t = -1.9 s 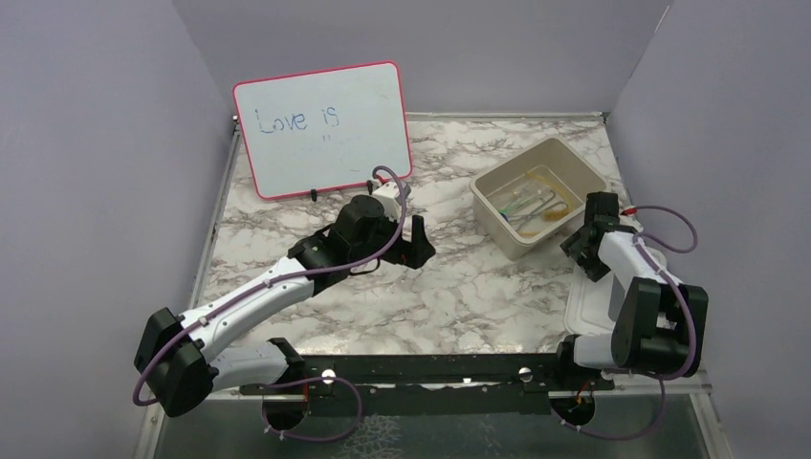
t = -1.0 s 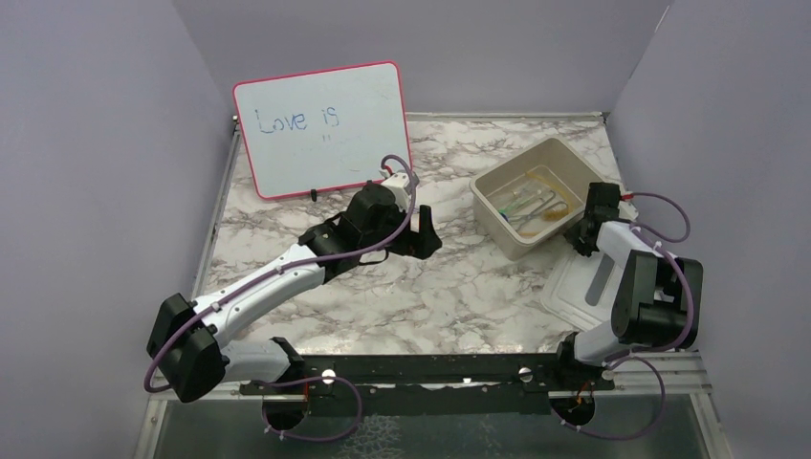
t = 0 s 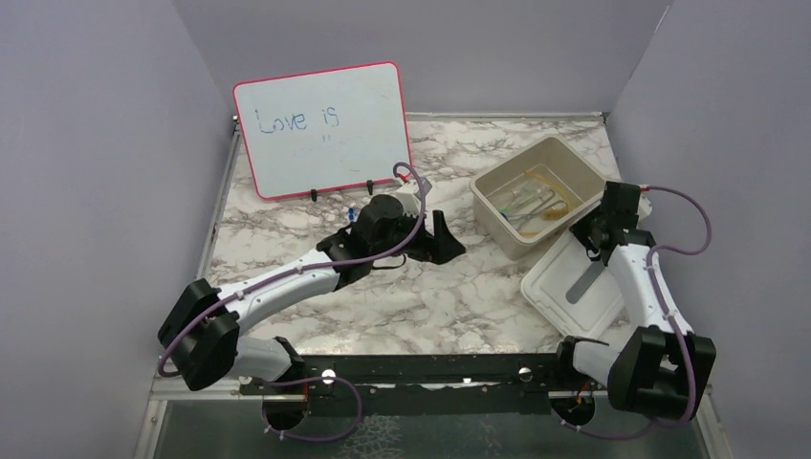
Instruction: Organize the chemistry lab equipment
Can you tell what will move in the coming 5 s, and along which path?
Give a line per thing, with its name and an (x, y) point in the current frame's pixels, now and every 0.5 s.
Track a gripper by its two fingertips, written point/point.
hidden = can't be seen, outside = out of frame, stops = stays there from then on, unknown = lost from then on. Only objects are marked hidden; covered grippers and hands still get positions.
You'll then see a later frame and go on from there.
white plastic lid with grey handle: (584, 282) (575, 280) (575, 282) (575, 282) (575, 279) (574, 277) (571, 273) (567, 270) (563, 268) (532, 223) (496, 163)
robot's left gripper: (442, 242)/(465, 249) (491, 270)/(514, 279) (497, 264)/(520, 269) (489, 267)/(511, 273) (484, 262)/(506, 268) (482, 262)/(506, 268) (495, 274)/(520, 278) (508, 274)/(528, 277) (523, 271)/(527, 272) (511, 231)/(514, 232) (452, 167)/(455, 165)
robot's right gripper: (575, 229)/(577, 232) (587, 221)/(587, 221) (570, 242)/(571, 243) (546, 248)/(553, 256) (539, 243)/(549, 252) (547, 247)/(548, 248) (558, 232)/(559, 233) (555, 231)/(556, 232) (554, 228)/(556, 231) (567, 178)/(579, 191) (549, 172)/(563, 184)

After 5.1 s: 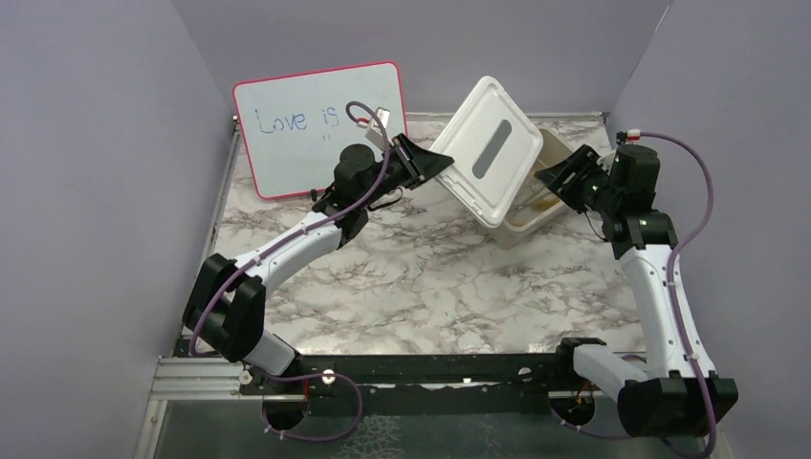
white plastic lid with grey handle: (489, 151) (490, 134) (490, 124) (496, 120) (498, 118) (502, 118) (522, 134) (528, 158) (534, 164) (536, 170) (535, 172)
robot's left gripper: (450, 160)/(452, 158) (442, 144)/(444, 141) (438, 137)/(438, 133) (438, 135)/(438, 132) (440, 135)/(440, 132) (442, 143)/(444, 135) (432, 164)/(440, 146) (437, 181)/(448, 165) (449, 189)/(463, 176) (453, 187)/(469, 177) (455, 192)/(471, 182)
robot's right gripper: (538, 174)/(552, 186) (518, 162)/(524, 174) (519, 149)/(520, 162) (524, 147)/(523, 150) (525, 139)/(522, 146) (524, 140)/(523, 143) (540, 144)/(539, 148) (541, 166)/(542, 170) (547, 172)/(547, 177) (552, 184)/(553, 193) (561, 189)/(564, 205)

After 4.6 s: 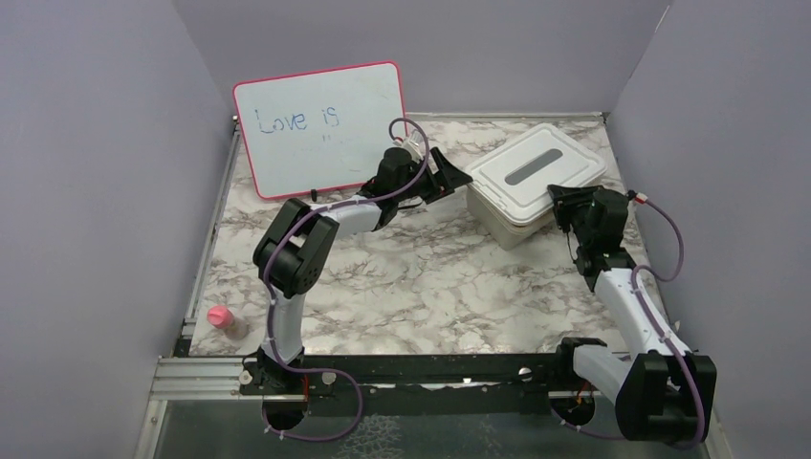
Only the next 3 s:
robot's left gripper: (454, 188)/(470, 178) (454, 192)/(471, 183) (455, 192)/(472, 183) (458, 192)/(475, 184) (438, 173)/(465, 169) (357, 158)/(396, 159) (241, 216)/(290, 211)
robot's right gripper: (553, 186)/(555, 197) (566, 188)/(570, 206) (558, 198)/(569, 219) (559, 205)/(566, 216) (565, 193)/(582, 214) (581, 170)/(611, 194) (579, 192)/(615, 210)

